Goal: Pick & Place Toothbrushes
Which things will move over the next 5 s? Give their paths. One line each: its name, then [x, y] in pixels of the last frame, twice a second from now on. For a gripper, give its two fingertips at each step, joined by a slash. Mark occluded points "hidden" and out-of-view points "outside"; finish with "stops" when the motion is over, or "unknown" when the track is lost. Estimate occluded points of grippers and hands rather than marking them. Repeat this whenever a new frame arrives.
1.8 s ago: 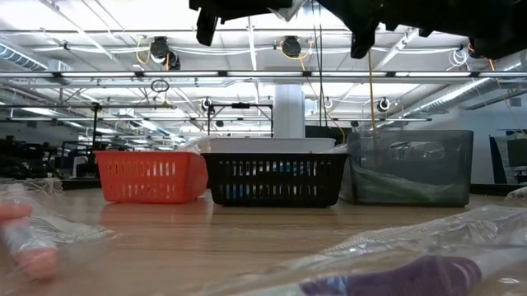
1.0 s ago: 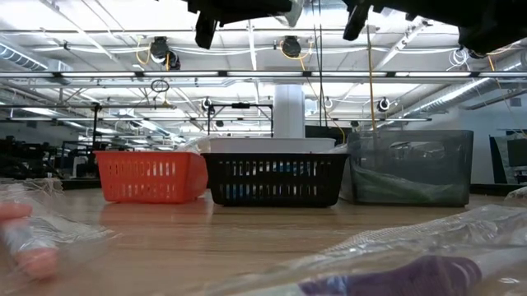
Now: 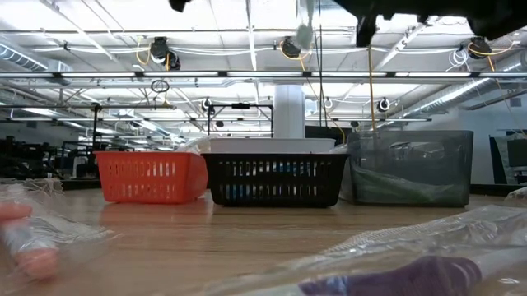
green toothbrush in clear wrapper: [306, 12] [358, 68] [385, 106] [401, 136] [402, 156] [403, 173] stops
robot's right gripper: outside [352, 63]/[352, 63] [389, 119]/[389, 119] [393, 134]/[393, 134] [391, 127]/[394, 135] [486, 80]/[480, 100] outside outside outside outside outside

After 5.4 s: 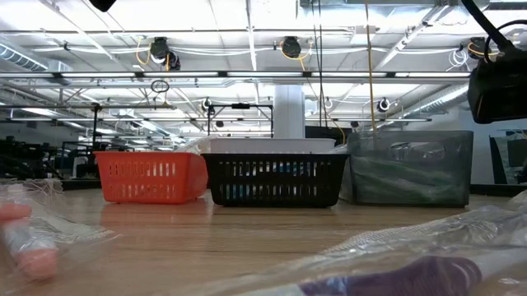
purple toothbrush in clear wrapper: [524, 200] [486, 72] [443, 8] [377, 3] [355, 7] [337, 7] [327, 9] [329, 11] [322, 19] [292, 50] [262, 81]
robot's left gripper: outside outside outside outside outside outside outside outside outside [282, 16]/[282, 16] [265, 77]/[265, 77]
robot's right gripper: outside [458, 97]/[458, 98] outside outside outside outside outside outside outside [325, 2]/[324, 18] [341, 14]/[338, 31]

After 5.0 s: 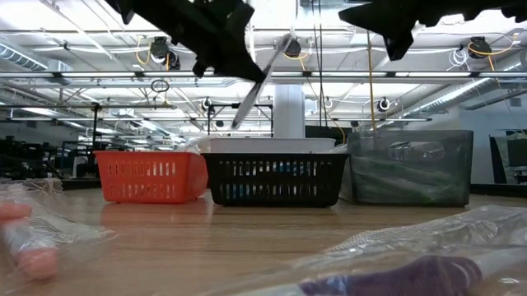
purple toothbrush in clear wrapper: [262, 81] [256, 90] [254, 98] hidden hidden hidden hidden hidden hidden hidden hidden
robot's left gripper: [265, 77]/[265, 77] [259, 90]/[259, 90] [256, 97]/[256, 97] [253, 103]/[258, 101] [242, 104]/[245, 105] [194, 130]/[195, 132] [172, 163]/[172, 165] [160, 182]/[159, 184] [157, 192]/[156, 194] [154, 189]/[154, 190] [182, 133]/[182, 133]
robot's right gripper: [341, 14]/[338, 31] [350, 16]/[345, 34] [350, 16]/[345, 34] [342, 15]/[338, 30] [330, 52]/[329, 60] [325, 89]/[326, 92] [321, 92]/[324, 95] [321, 92]/[324, 95] [321, 92]/[324, 95] [321, 92]/[324, 95] [315, 83]/[318, 87]

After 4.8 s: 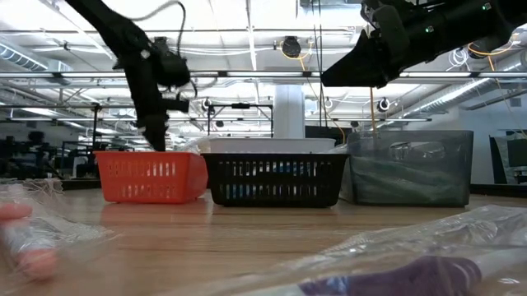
blue toothbrush in clear wrapper: hidden [198, 108] [232, 69] [249, 73] [263, 76] [264, 68] [266, 61] [272, 54] [280, 48] [290, 44] [291, 38]
robot's left gripper: [165, 159]/[165, 159] [206, 99]/[206, 98] [236, 58]/[236, 58] [256, 53]/[256, 53] [263, 62]/[263, 62] [256, 71]/[257, 69] [247, 72]/[245, 67] [247, 70]/[245, 64] [247, 70]/[245, 64] [253, 44]/[248, 35] [281, 45]/[279, 35]
robot's right gripper: [321, 91]/[323, 95] [298, 64]/[301, 71] [273, 65]/[277, 73] [263, 50]/[267, 59] [264, 60]/[264, 61] [263, 60]/[264, 61] [264, 38]/[264, 39] [265, 13]/[265, 14] [273, 20]/[273, 21] [291, 23]/[291, 24] [292, 17]/[292, 18]

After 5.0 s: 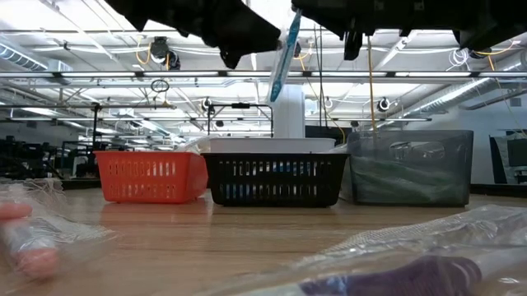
blue toothbrush in clear wrapper: [291, 38] [291, 36] [285, 51] [277, 70] [270, 87] [286, 113] [292, 133] [296, 153] [298, 160] stops
robot's left gripper: [281, 45]/[279, 35] [301, 39]/[300, 28] [303, 54]/[303, 54] [292, 79]/[292, 78] [280, 103]/[280, 102] [290, 130]/[291, 129] [284, 145]/[286, 143] [267, 128]/[269, 123] [129, 122]/[116, 119] [51, 152]/[29, 151] [19, 181]/outside
robot's right gripper: [292, 17]/[292, 18] [292, 15]/[292, 16] [291, 22]/[292, 25] [327, 43]/[327, 53] [329, 50]/[328, 58] [329, 52]/[329, 60] [331, 55]/[330, 63] stops

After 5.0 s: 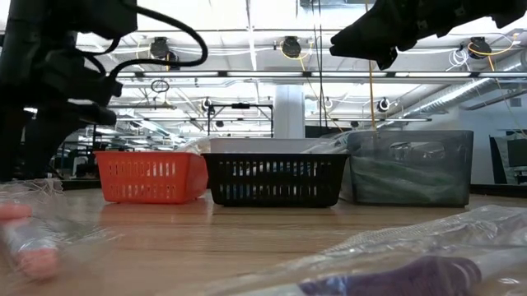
blue toothbrush in clear wrapper: hidden hidden hidden [127, 75] [214, 40] [261, 31] [276, 39] [284, 46] [281, 47] [279, 63] [277, 78]
robot's left gripper: [19, 181]/outside [7, 207]/outside [3, 193]/outside [105, 99]/[105, 99] [225, 38]/[225, 38] [281, 13]/[281, 13] [295, 34]/[296, 33] [294, 40]/[294, 39] [284, 35]/[284, 34] [265, 32]/[265, 31] [245, 49]/[245, 50]
robot's right gripper: [331, 56]/[330, 64] [331, 56]/[330, 64] [331, 56]/[330, 64] [331, 56]/[330, 64] [326, 45]/[326, 54] [301, 32]/[302, 40] [299, 20]/[299, 29] [299, 25]/[299, 26] [300, 24]/[300, 24] [302, 21]/[302, 21] [307, 40]/[307, 40]

